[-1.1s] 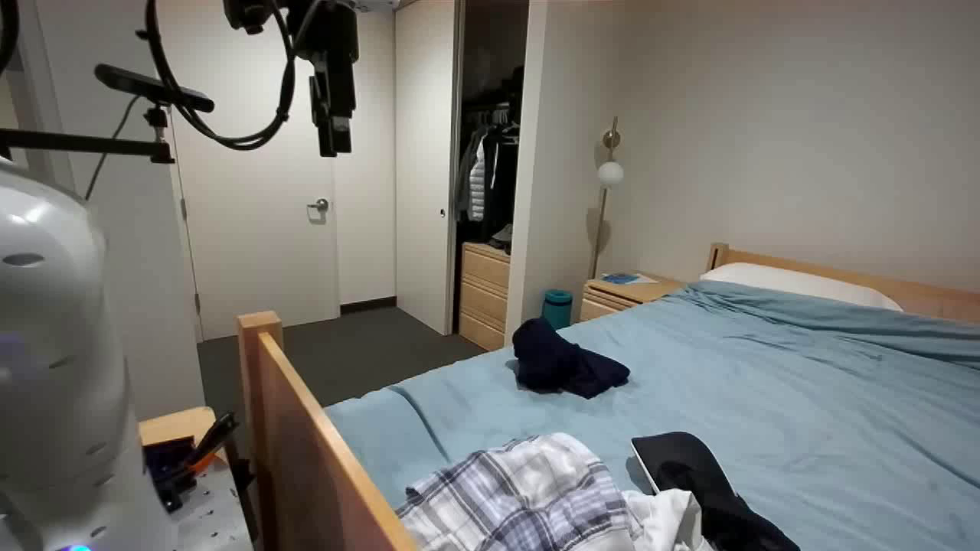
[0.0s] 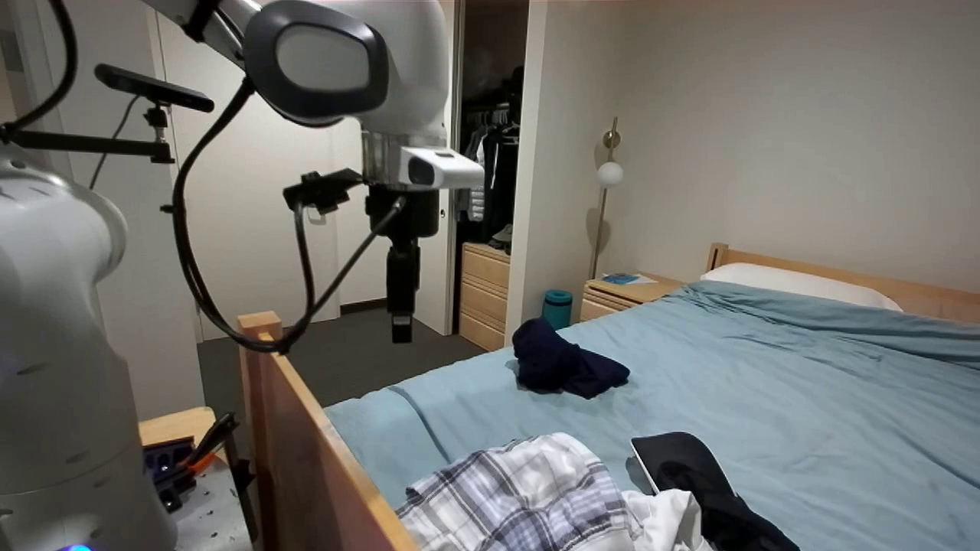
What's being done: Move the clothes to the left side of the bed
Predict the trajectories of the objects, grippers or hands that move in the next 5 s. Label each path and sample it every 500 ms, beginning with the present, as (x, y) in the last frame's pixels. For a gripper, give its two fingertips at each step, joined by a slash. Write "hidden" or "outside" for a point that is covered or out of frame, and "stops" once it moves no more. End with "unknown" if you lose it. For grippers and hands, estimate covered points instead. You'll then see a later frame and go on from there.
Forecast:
plaid garment: (521, 502) (521, 502) (521, 502) (521, 502) (521, 506) (513, 524) (514, 521) (535, 495) (547, 406) (526, 342) (513, 332)
navy garment: hidden hidden hidden hidden hidden (524, 531) (524, 531) (516, 534) (526, 485) (507, 404) (490, 377)
gripper: (402, 340)/(407, 311) (416, 357)/(420, 326) (454, 426)/(451, 382) (512, 472)/(491, 427) (525, 492)/(507, 446) outside/(509, 527) (519, 549)/(516, 525) (536, 501)/(535, 491) (548, 389)/(545, 380) (510, 302)/(505, 296) (504, 309)/(500, 303)

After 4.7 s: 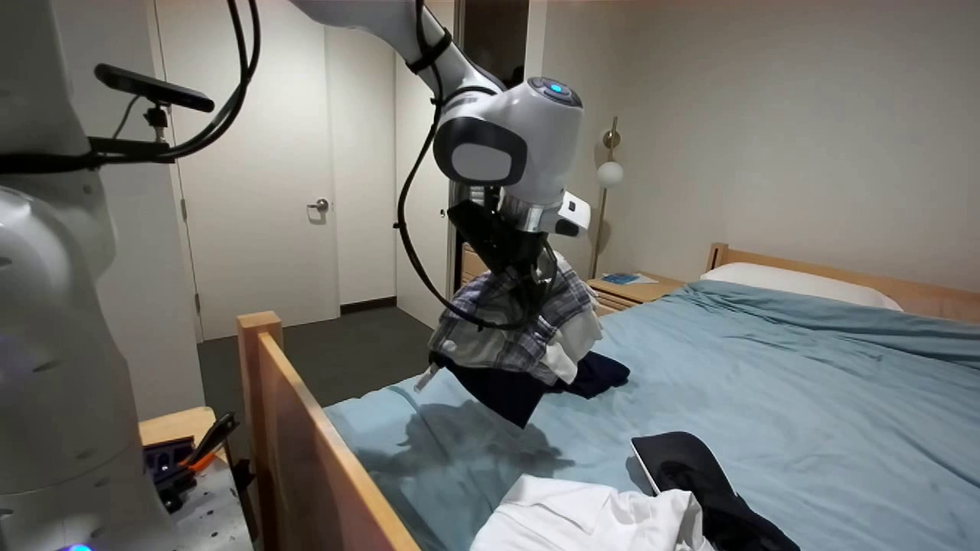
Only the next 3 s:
plaid garment: (518, 323) (510, 336) (503, 349) (500, 362) (506, 372) (502, 373) (497, 373)
navy garment: (499, 376) (485, 378) (470, 379) (462, 381) (463, 386) (460, 389) (456, 391)
gripper: (509, 303)/(504, 297) (492, 304)/(487, 299) (471, 321)/(467, 316) (488, 350)/(484, 346) (499, 348)/(481, 336) (464, 326)/(436, 299) (491, 306)/(458, 282)

